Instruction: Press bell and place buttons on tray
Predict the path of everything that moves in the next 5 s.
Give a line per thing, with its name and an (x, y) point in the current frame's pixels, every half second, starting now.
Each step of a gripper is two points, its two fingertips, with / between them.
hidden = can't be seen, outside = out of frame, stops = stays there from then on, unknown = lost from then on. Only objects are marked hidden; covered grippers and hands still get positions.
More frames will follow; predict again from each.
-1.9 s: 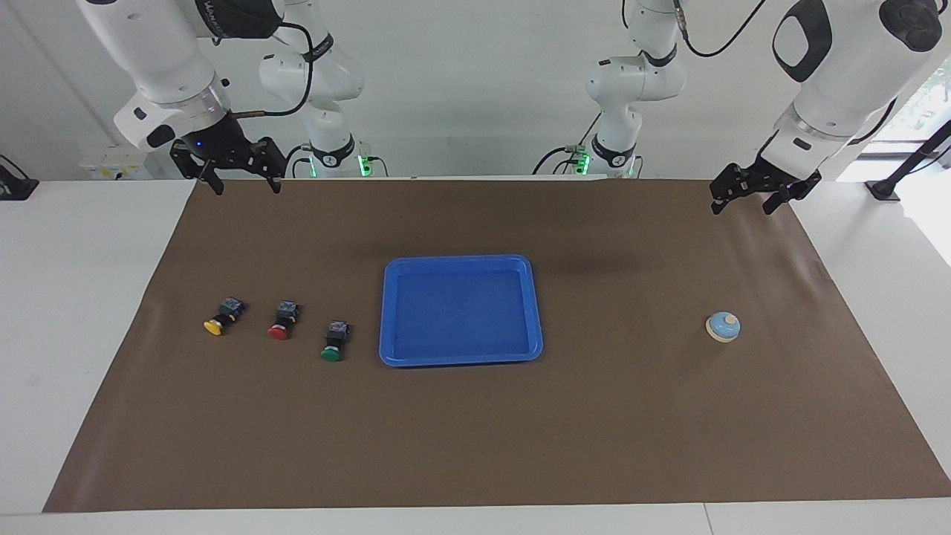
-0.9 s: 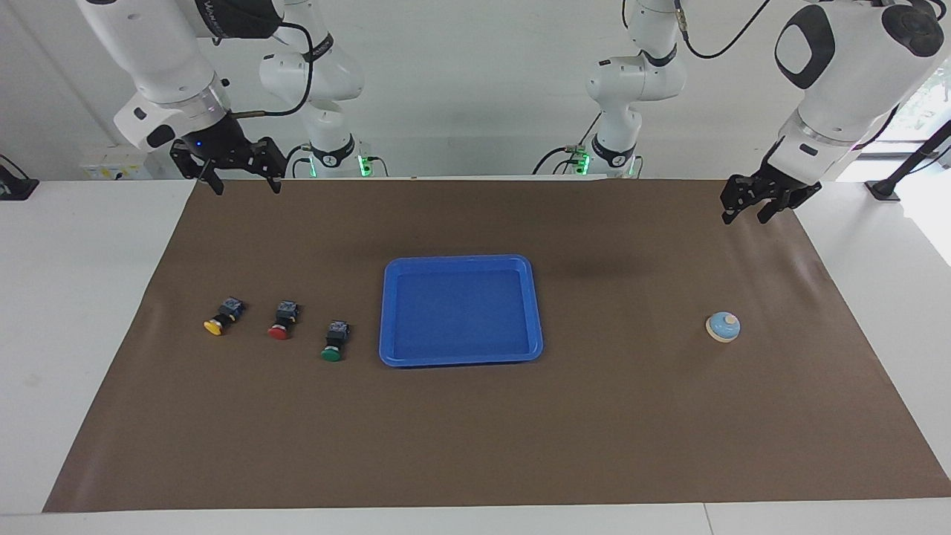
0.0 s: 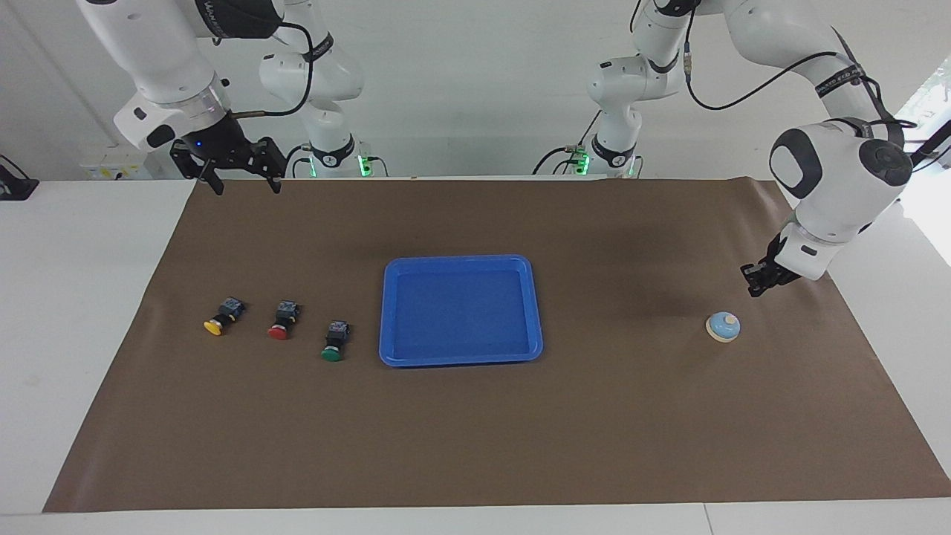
green push button: (334, 340) (334, 340) (334, 340) (334, 340) (334, 340) (334, 340) (334, 340) (336, 340) (340, 336) (381, 322) (421, 319)
robot's left gripper: (759, 291)/(759, 291) (746, 300)/(747, 300) (738, 318)/(738, 318) (736, 314)/(737, 314) (736, 251)/(766, 249) (724, 213)/(771, 210) stops
robot's right gripper: (222, 189)/(275, 188) (222, 189)/(275, 188) (210, 189)/(262, 189) (214, 189)/(267, 189) (243, 213)/(295, 210) (283, 267)/(330, 266) (315, 336)/(356, 338) (322, 346)/(354, 348) (330, 341)/(348, 342) (388, 317)/(407, 318) (409, 326)/(427, 327)

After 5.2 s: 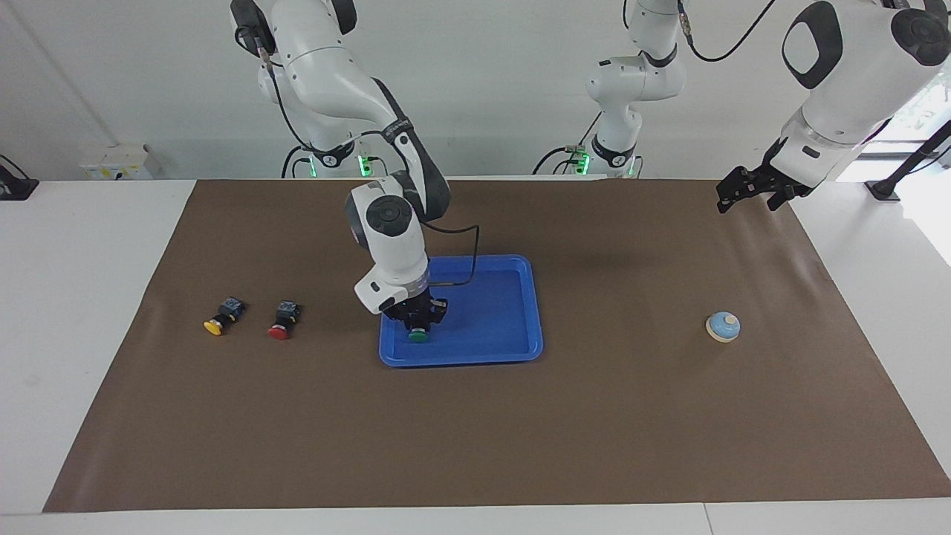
red push button: (282, 320) (282, 320) (282, 320) (282, 320) (282, 320) (282, 320) (290, 318) (334, 312) (433, 303) (456, 313) (465, 320)
robot's right gripper: (410, 327)/(427, 329) (403, 324)/(433, 329) (358, 308)/(401, 318) (268, 315)/(311, 324) (258, 325)/(298, 331) (268, 320)/(301, 324) (278, 321)/(295, 323) (326, 314)/(346, 315) (434, 305)/(453, 306) (456, 324)/(475, 324) (453, 321)/(480, 321)

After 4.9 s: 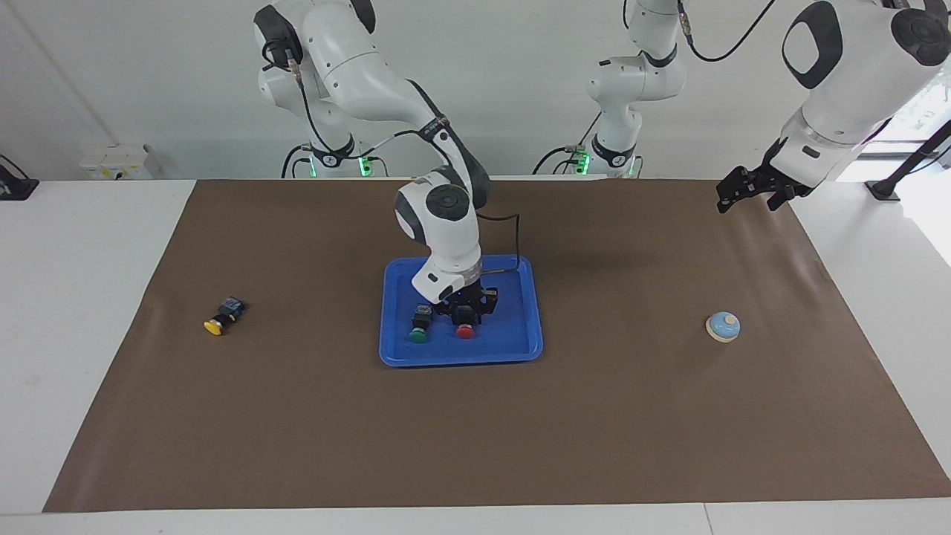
yellow push button: (223, 317) (223, 317) (223, 317) (223, 317) (223, 317) (223, 317) (221, 317) (228, 317) (313, 302) (424, 288) (486, 302)
robot's right gripper: (457, 323)/(478, 322) (396, 308)/(440, 315) (257, 305)/(304, 310) (204, 312)/(246, 319) (212, 309)/(250, 317) (201, 310)/(239, 318) (217, 319)/(233, 322) (222, 317)/(239, 319) (323, 298)/(343, 300) (442, 289)/(460, 291) (487, 311)/(505, 311)

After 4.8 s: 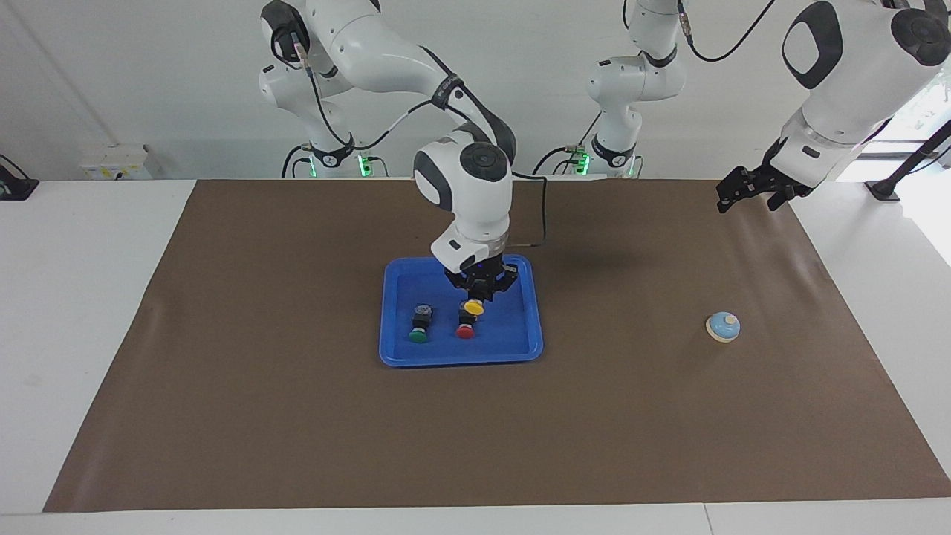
yellow push button: (477, 297) (504, 311) stops
robot's right gripper: (482, 305)/(500, 306) (498, 314)/(515, 314) (494, 314)/(515, 315) (422, 290)/(466, 299) (296, 256)/(348, 253) (259, 205)/(313, 200) (237, 206)/(290, 203) (229, 206)/(283, 204) stops

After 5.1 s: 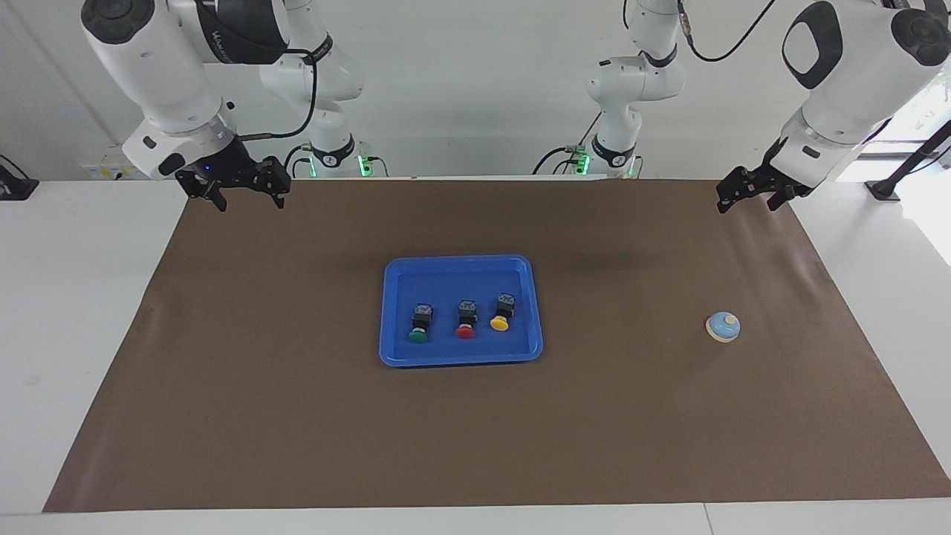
robot's left gripper: (726, 207)/(772, 204) (728, 210)/(774, 206) (772, 234)/(780, 232) (757, 303)/(757, 303) (743, 320)/(743, 320) (738, 320)/(738, 320) (735, 280)/(750, 277) (721, 216)/(766, 211) stops

